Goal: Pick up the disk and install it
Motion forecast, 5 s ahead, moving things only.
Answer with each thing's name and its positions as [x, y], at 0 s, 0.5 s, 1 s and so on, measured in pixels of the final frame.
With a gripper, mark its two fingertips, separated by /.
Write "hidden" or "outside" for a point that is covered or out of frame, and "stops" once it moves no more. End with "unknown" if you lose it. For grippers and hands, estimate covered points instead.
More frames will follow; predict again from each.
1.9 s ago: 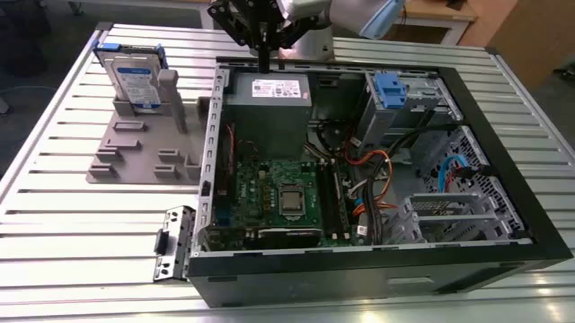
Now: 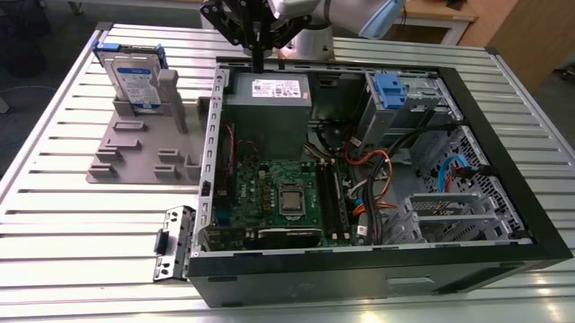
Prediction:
gripper: [260, 67]/[260, 67] [256, 67]/[256, 67] [253, 67]/[253, 67] [250, 66]/[250, 66] [247, 66]/[247, 66] [244, 66]/[244, 66] [242, 66]/[241, 66] [240, 66]/[240, 66] stops

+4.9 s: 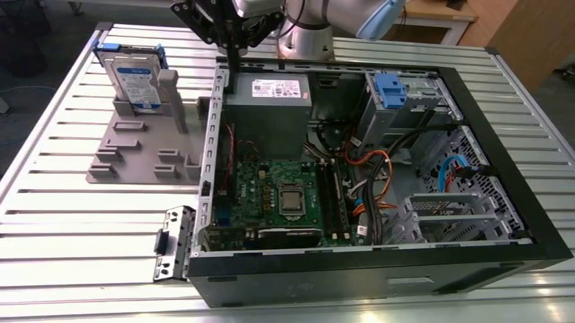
gripper: [237, 66]/[237, 66] [236, 66]/[236, 66] [236, 66]/[235, 66] [235, 66]/[235, 66] [234, 66]/[234, 66] [229, 65]/[229, 65] [225, 65]/[225, 65] [222, 65]/[222, 65] [219, 65]/[219, 65] stops

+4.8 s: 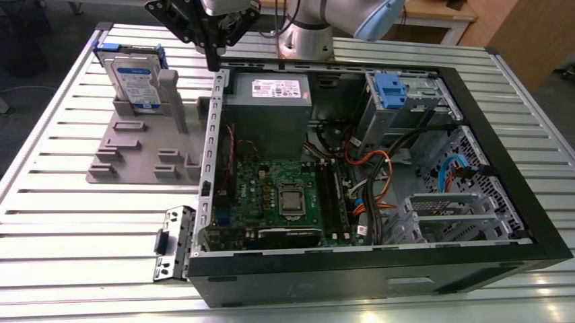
gripper: [217, 65]/[217, 65] [215, 65]/[215, 65] [212, 65]/[212, 65] [207, 65]/[207, 65] [203, 64]/[203, 64] [200, 64]/[200, 64] [196, 64]/[196, 64] [191, 64]/[191, 64] [187, 64]/[187, 64] [183, 64]/[183, 64] [179, 63]/[179, 63]

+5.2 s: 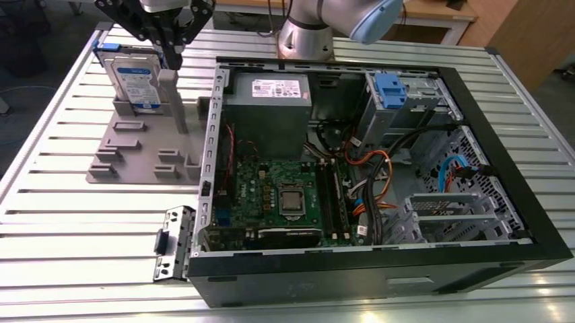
gripper: [177, 63]/[177, 63] [174, 63]/[174, 63] [169, 63]/[169, 63] [165, 63]/[165, 63] [161, 63]/[161, 63] [158, 63]/[158, 63] [155, 63]/[155, 63] [152, 62]/[152, 62] [149, 62]/[149, 62] [147, 62]/[146, 62] [144, 62]/[144, 62]

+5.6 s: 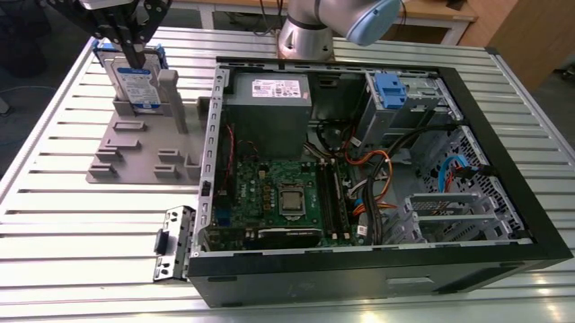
gripper: [140, 62]/[139, 62] [137, 62]/[136, 62] [133, 62]/[133, 62] [130, 63]/[130, 63] [127, 63]/[127, 63] [125, 63]/[125, 63] [122, 63]/[122, 63] [119, 63]/[119, 63] [116, 63]/[116, 63] [113, 64]/[113, 64] [110, 64]/[110, 64]

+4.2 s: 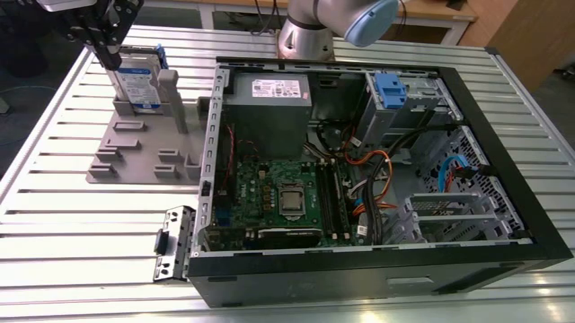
gripper: [115, 63]/[115, 63] [112, 64]/[112, 64] [109, 64]/[109, 64] [106, 64]/[106, 64] [103, 64]/[103, 64] [101, 65]/[101, 65] [97, 65]/[97, 65] [101, 63]/[101, 63] [106, 61]/[105, 61] [109, 61]/[108, 61] [111, 63]/[111, 63]

